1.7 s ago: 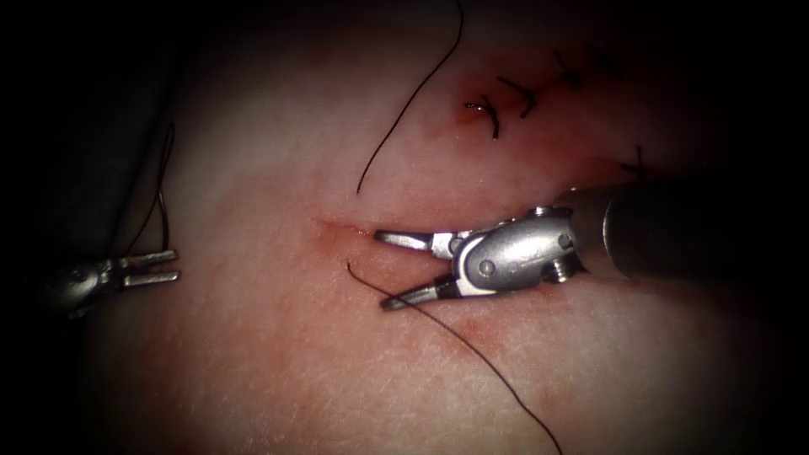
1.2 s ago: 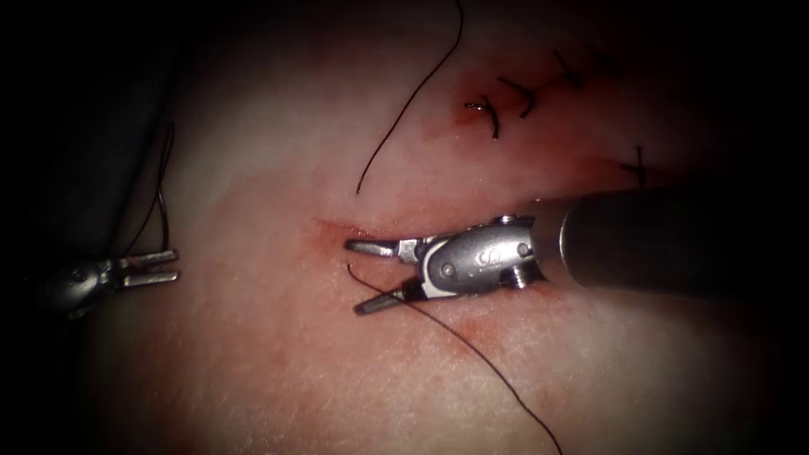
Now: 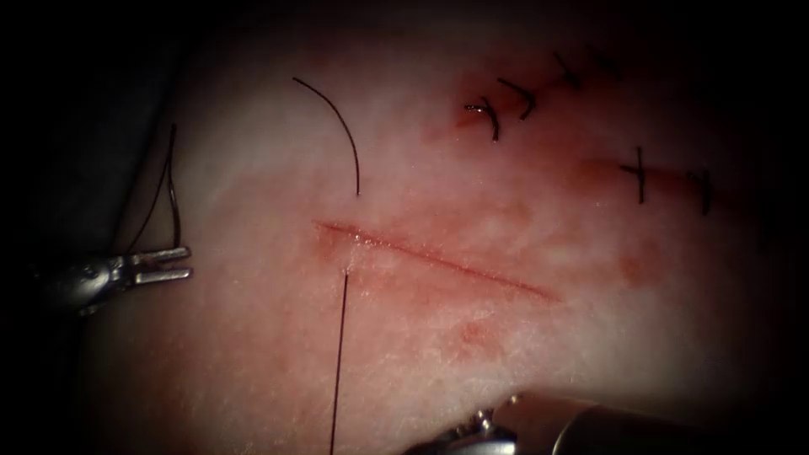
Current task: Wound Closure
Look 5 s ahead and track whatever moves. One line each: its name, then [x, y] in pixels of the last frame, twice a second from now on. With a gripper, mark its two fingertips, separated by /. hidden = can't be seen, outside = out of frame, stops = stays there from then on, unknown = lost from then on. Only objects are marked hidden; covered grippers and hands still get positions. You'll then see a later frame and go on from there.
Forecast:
curved suture needle: [174, 219] [223, 187] [261, 160] [263, 154] [265, 154] [267, 154] stops
left gripper: [188, 252]/[191, 272] [240, 218]/[242, 238] [281, 187]/[282, 206] [269, 162]/[289, 233] [270, 193]/[294, 280] [271, 218]/[292, 303] [281, 270]/[292, 344] [298, 333]/[298, 396] [354, 388]/[339, 441] [402, 430]/[394, 453] [406, 408]/[405, 420]
right gripper: [331, 453]/[331, 453] [391, 406]/[400, 450] [447, 300]/[446, 376] [456, 168]/[431, 230] [368, 93]/[337, 136] [320, 101]/[313, 116] [344, 84]/[333, 114] [399, 56]/[380, 109] [456, 86]/[447, 137] [465, 141]/[460, 196] [420, 197]/[416, 267]

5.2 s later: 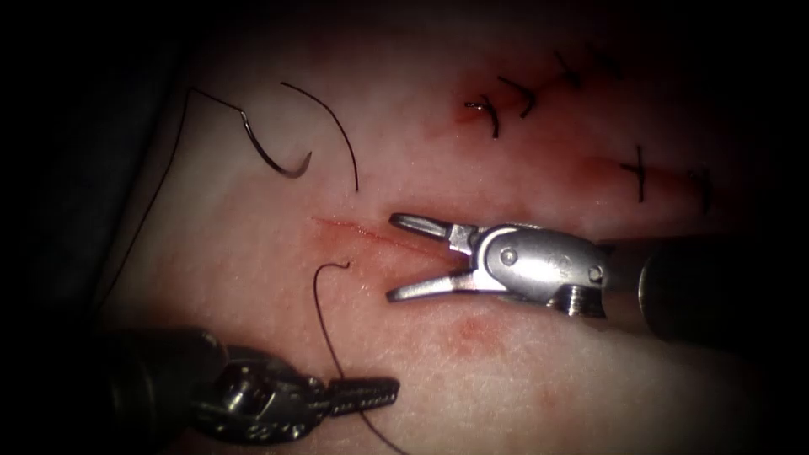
black suture thread: [326, 270] [321, 270] [322, 272] [327, 264] [328, 257] [326, 256] [324, 256] [320, 256] [313, 258] [306, 260] [263, 241]
left gripper: [398, 384]/[396, 397] [386, 365]/[384, 379] [377, 346]/[370, 378] [383, 327]/[381, 391] [414, 325]/[417, 394] [457, 334]/[456, 388] [501, 343]/[495, 383] [504, 354]/[498, 383] [480, 367]/[477, 387] [456, 380]/[456, 391] [236, 333]/[239, 345]
right gripper: [391, 219]/[388, 297] [311, 233]/[320, 309] [283, 249]/[289, 287] [282, 222]/[282, 235] [275, 195]/[275, 208] [269, 188]/[269, 200] [262, 180]/[262, 192] [261, 178]/[261, 190] [265, 181]/[265, 192] [268, 183]/[268, 195] [318, 222]/[320, 277]

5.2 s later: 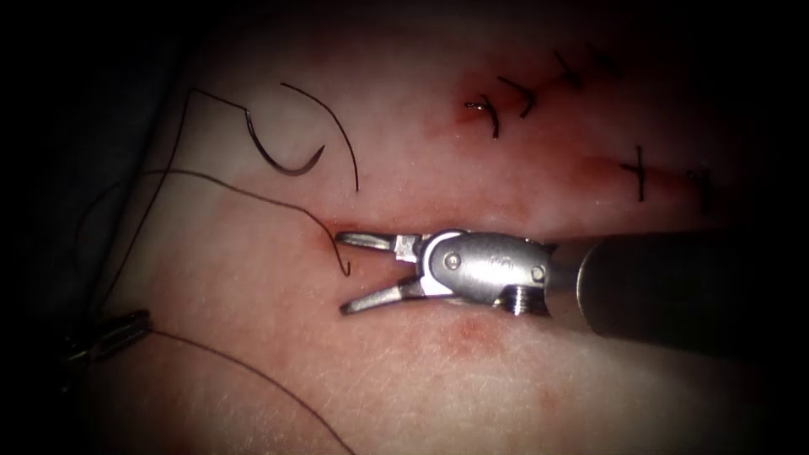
black suture thread: [247, 234] [253, 221] [255, 216] [261, 213] [269, 215] [278, 220] [287, 225] [291, 232] [292, 241] [287, 244] [280, 239]
left gripper: [148, 315]/[152, 326] [134, 263]/[138, 274] [163, 246]/[166, 258] [193, 224]/[194, 236] [224, 220]/[226, 231] [260, 245]/[262, 256] [297, 270]/[299, 281] [320, 294]/[320, 306] [313, 316]/[312, 329] [276, 286]/[275, 299] [228, 199]/[227, 213]
right gripper: [338, 238]/[341, 310] [375, 205]/[373, 217] [269, 138]/[269, 151] [223, 142]/[223, 155] [198, 152]/[197, 172] [179, 142]/[182, 181] [161, 133]/[167, 191] [197, 139]/[192, 202] [237, 183]/[238, 244] [256, 211]/[260, 272] [259, 238]/[271, 300]

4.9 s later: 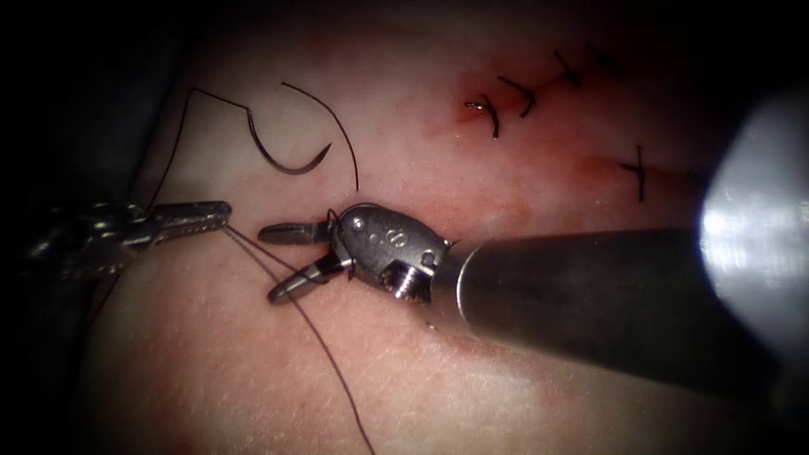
black suture thread: [281, 240] [276, 234] [274, 231] [272, 228] [279, 228] [288, 229] [297, 230] [308, 228] [315, 224] [321, 220] [327, 216]
left gripper: [229, 207]/[227, 221] [227, 164]/[225, 178] [217, 149]/[216, 163] [206, 141]/[205, 155] [221, 149]/[220, 162] [243, 161]/[242, 174] [265, 173]/[264, 186] [295, 201]/[294, 213] [309, 200]/[308, 213] [318, 192]/[318, 205] [328, 185]/[328, 197]
right gripper: [259, 235]/[269, 298] [260, 250]/[278, 308] [260, 243]/[278, 293] [259, 230]/[276, 273] [259, 227]/[271, 260] [258, 226]/[265, 249] [258, 225]/[259, 238] [260, 199]/[264, 234] [281, 167]/[278, 209] [306, 134]/[294, 177] [331, 101]/[310, 145]

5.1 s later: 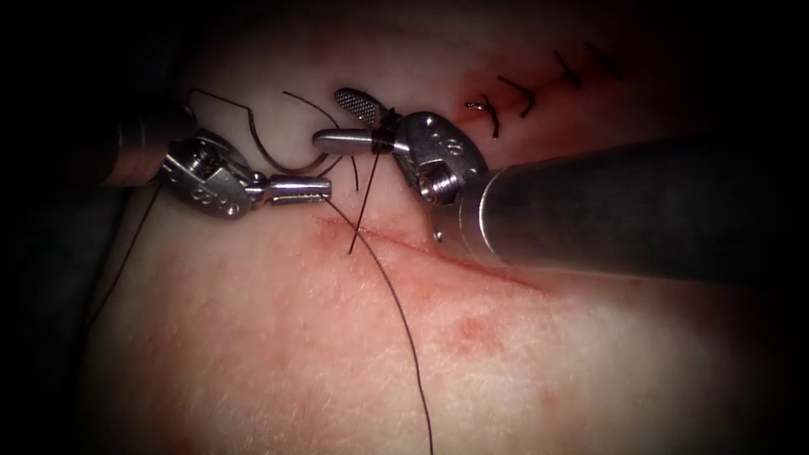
black suture thread: [329, 215] [324, 212] [324, 212] [324, 212] [324, 215] [322, 228] [319, 228] [323, 227] [319, 227] [311, 222] [311, 220]
curved suture needle: [287, 152] [287, 152] [287, 152] [287, 152] [287, 152] [287, 152] [288, 153] [289, 155] [291, 158] [292, 163] [298, 168]
left gripper: [330, 183]/[330, 196] [327, 178]/[327, 191] [327, 179]/[327, 192] [327, 181]/[327, 193] [317, 181]/[317, 193] [311, 153]/[311, 167] [319, 102]/[319, 117] [354, 83]/[355, 97] [325, 59]/[331, 73] [286, 16]/[293, 29] [300, 0]/[307, 0]
right gripper: [336, 95]/[313, 139] [306, 100]/[278, 144] [312, 94]/[287, 133] [300, 102]/[296, 111] [307, 119]/[305, 128] [321, 171]/[316, 181] [331, 206]/[325, 216] [341, 238]/[333, 247] [349, 268]/[340, 277] [362, 293]/[353, 302] [365, 303]/[356, 312]

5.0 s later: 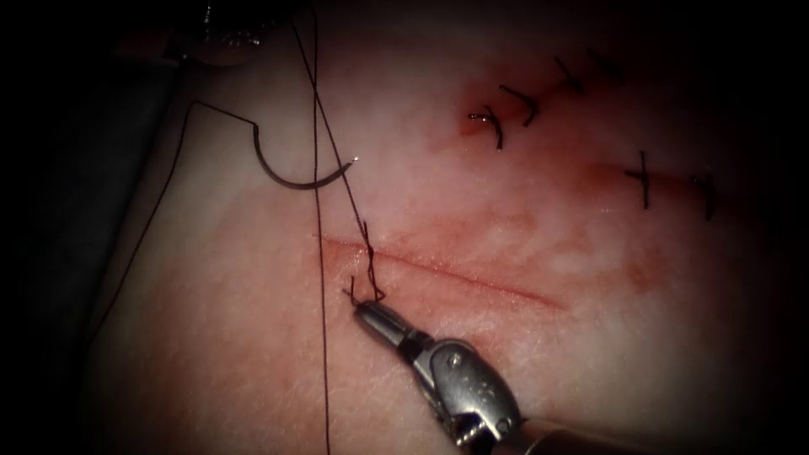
black suture thread: [311, 220] [306, 221] [303, 222] [303, 223] [313, 224] [315, 229] [299, 234] [294, 242] [297, 249] [298, 253] [301, 258]
left gripper: [300, 0]/[307, 0] [311, 0]/[318, 0] [321, 0]/[327, 0] [334, 2]/[340, 3] [362, 11]/[364, 19] [365, 59]/[364, 72] [302, 157]/[297, 170] [282, 240]/[277, 256] [282, 270]/[276, 286] [279, 283]/[273, 298] [288, 254]/[282, 268]
right gripper: [365, 303]/[356, 312] [358, 320]/[349, 329] [353, 337]/[343, 346] [346, 355]/[334, 368] [330, 374]/[310, 405] [334, 381]/[302, 441] [371, 372]/[347, 425] [362, 287]/[359, 298] [319, 235]/[318, 246] [278, 191]/[277, 202] [269, 259]/[272, 272]

